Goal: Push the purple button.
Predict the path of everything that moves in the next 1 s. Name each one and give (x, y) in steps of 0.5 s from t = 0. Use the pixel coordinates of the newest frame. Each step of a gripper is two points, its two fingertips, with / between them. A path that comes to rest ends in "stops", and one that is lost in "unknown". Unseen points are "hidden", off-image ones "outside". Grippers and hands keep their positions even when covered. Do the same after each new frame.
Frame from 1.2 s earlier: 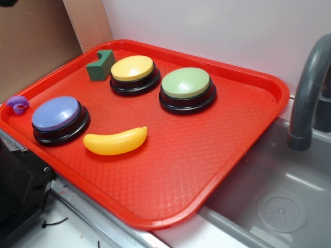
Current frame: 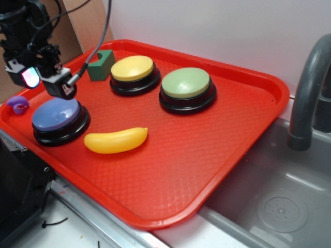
robot's right gripper: (40, 85)/(69, 93) (50, 106)/(77, 116) (55, 102)/(80, 114)

